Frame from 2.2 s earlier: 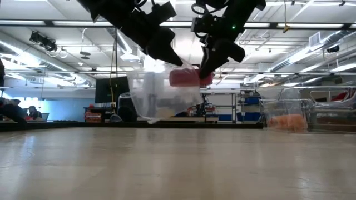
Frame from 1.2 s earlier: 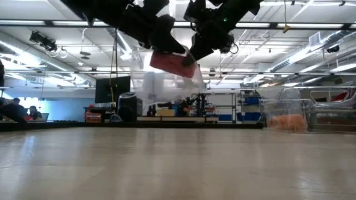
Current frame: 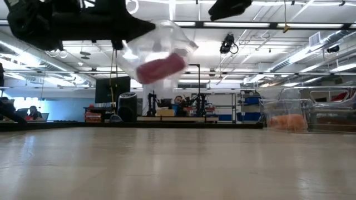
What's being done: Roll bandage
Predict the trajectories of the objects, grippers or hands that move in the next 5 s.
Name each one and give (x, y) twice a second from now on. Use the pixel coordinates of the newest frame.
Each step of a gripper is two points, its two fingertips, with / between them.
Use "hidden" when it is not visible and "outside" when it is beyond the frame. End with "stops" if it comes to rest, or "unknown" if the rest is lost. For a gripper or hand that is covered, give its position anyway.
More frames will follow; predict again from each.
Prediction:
pink rolled bandage: (161, 68) (162, 61) (163, 56) (164, 53) (169, 49) (188, 44) (206, 44) (210, 63) (200, 75) stops
clear zip bag: (157, 55) (157, 47) (158, 42) (159, 39) (162, 37) (178, 37) (192, 41) (196, 57) (187, 71) stops
robot's left gripper: (156, 26)/(156, 26) (152, 13)/(152, 13) (153, 14)/(153, 14) (152, 9)/(152, 9) (150, 2)/(150, 2) (154, 16)/(154, 16) (159, 24)/(159, 24) (156, 28)/(158, 24) (185, 28)/(187, 25) (190, 33)/(193, 31) (192, 33)/(193, 32)
robot's right gripper: (208, 14)/(209, 19) (196, 25)/(198, 32) (196, 14)/(196, 14) (201, 13)/(201, 16) (193, 19)/(193, 24) (202, 9)/(202, 9) (204, 8)/(204, 8) (208, 20)/(208, 20) (196, 36)/(196, 36) (194, 33)/(194, 33) (194, 33)/(194, 33)

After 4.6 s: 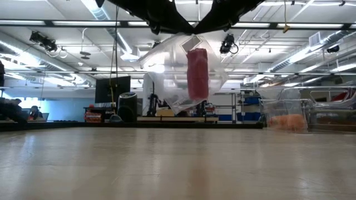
pink rolled bandage: (197, 74) (198, 75) (198, 76) (198, 77) (201, 77) (207, 74) (212, 71) (207, 71) (202, 72) (203, 68) (204, 63)
clear zip bag: (184, 71) (184, 71) (185, 71) (185, 71) (187, 72) (195, 71) (203, 70) (200, 68) (197, 65) (196, 62) (195, 58)
robot's left gripper: (191, 33)/(193, 32) (192, 33)/(193, 33) (191, 35)/(191, 35) (194, 29)/(195, 27) (194, 30)/(194, 29) (191, 34)/(191, 34) (185, 44)/(185, 44) (182, 49)/(182, 49) (182, 26)/(184, 25) (183, 27)/(185, 26) (185, 25)/(185, 25)
robot's right gripper: (194, 32)/(194, 32) (194, 33)/(194, 33) (195, 33)/(195, 33) (195, 34)/(195, 34) (195, 34)/(195, 34) (196, 32)/(196, 32) (196, 31)/(196, 31) (198, 24)/(198, 24) (200, 28)/(200, 28) (198, 20)/(198, 20) (198, 20)/(198, 20)

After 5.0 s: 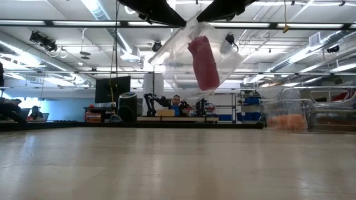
pink rolled bandage: (204, 63) (203, 63) (202, 63) (204, 65) (205, 66) (206, 67) (207, 68) (194, 81) (175, 99) (185, 87) (183, 80)
clear zip bag: (196, 58) (195, 58) (194, 58) (195, 60) (196, 62) (197, 63) (197, 64) (189, 74) (175, 89) (186, 75) (185, 69)
robot's left gripper: (185, 25)/(185, 25) (185, 25)/(185, 24) (185, 27)/(185, 27) (181, 35)/(181, 35) (175, 43)/(175, 43) (167, 54)/(167, 54) (160, 60)/(160, 60) (157, 63)/(157, 63) (153, 67)/(152, 68) (164, 53)/(164, 53) (170, 40)/(170, 39)
robot's right gripper: (198, 19)/(198, 19) (197, 19)/(197, 19) (197, 19)/(197, 19) (198, 18)/(198, 18) (199, 19)/(199, 19) (200, 20)/(200, 20) (200, 21)/(200, 21) (201, 22)/(201, 22) (201, 20)/(201, 21) (194, 18)/(195, 24) (180, 24)/(183, 31)

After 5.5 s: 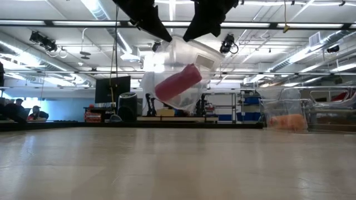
pink rolled bandage: (178, 83) (202, 73) (255, 57) (285, 74) (294, 96) (297, 101) (299, 100) (301, 105) (303, 113) (300, 115) (269, 116)
clear zip bag: (180, 73) (202, 60) (252, 48) (280, 68) (288, 91) (290, 98) (290, 96) (292, 100) (294, 107) (293, 110) (264, 111)
clear plastic bin: (310, 110) (310, 110) (310, 110) (310, 110) (310, 110) (310, 110) (310, 110) (310, 110) (310, 110) (307, 110) (271, 110)
zip bag with orange bandage: (284, 110) (284, 110) (284, 110) (284, 110) (284, 110) (284, 110) (284, 110) (284, 110) (284, 110) (281, 111) (256, 111)
robot's left gripper: (170, 40)/(170, 40) (168, 37)/(170, 37) (171, 22)/(172, 20) (175, 23)/(176, 20) (175, 39)/(175, 35) (172, 47)/(172, 43) (172, 48)/(172, 45) (172, 48)/(172, 45) (169, 55)/(169, 53) (161, 54)/(161, 54) (159, 53)/(159, 53)
robot's right gripper: (185, 40)/(185, 41) (202, 32)/(202, 32) (249, 20)/(249, 20) (274, 38)/(274, 38) (278, 75)/(278, 75) (280, 71)/(280, 71) (284, 68)/(284, 68) (280, 78)/(279, 77) (282, 77)/(281, 77) (273, 107)/(273, 107) (242, 112)/(242, 112)

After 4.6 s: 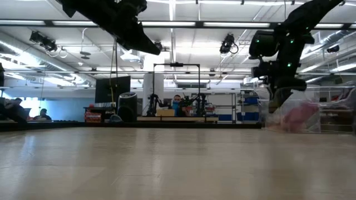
pink rolled bandage: (299, 115) (262, 116) (228, 115) (208, 115) (208, 115) (202, 115) (193, 113) stops
clear zip bag: (293, 110) (257, 111) (224, 110) (204, 109) (204, 109) (197, 109) (188, 105) (187, 106) stops
clear plastic bin: (306, 110) (262, 110) (219, 110) (195, 109) (195, 109) (191, 110) (187, 110) stops
zip bag with orange bandage: (280, 111) (251, 111) (223, 112) (207, 112) (207, 112) (199, 112) (189, 113) stops
robot's left gripper: (160, 53)/(160, 53) (159, 53)/(159, 53) (159, 54)/(159, 53) (156, 53)/(156, 53) (148, 54)/(148, 54) (143, 45)/(143, 45) (146, 37)/(146, 37) (128, 47)/(128, 47) (102, 55)/(102, 55) (96, 57)/(96, 57) (97, 64)/(97, 64)
robot's right gripper: (271, 111)/(271, 111) (235, 113)/(235, 113) (191, 112)/(191, 112) (191, 85)/(191, 85) (247, 90)/(247, 90) (225, 110)/(225, 110) (208, 94)/(208, 94) (223, 67)/(223, 67) (251, 59)/(251, 59) (262, 58)/(262, 58) (273, 60)/(273, 60)

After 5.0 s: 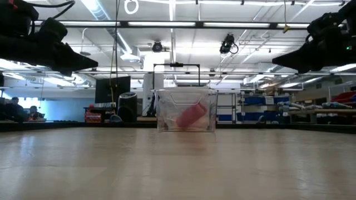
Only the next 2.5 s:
robot's left gripper: (97, 64)/(97, 64) (98, 66)/(98, 66) (98, 64)/(98, 64) (99, 53)/(99, 53) stops
robot's right gripper: (273, 60)/(273, 60) (270, 74)/(270, 74) (270, 74)/(270, 74) (269, 67)/(269, 67) stops

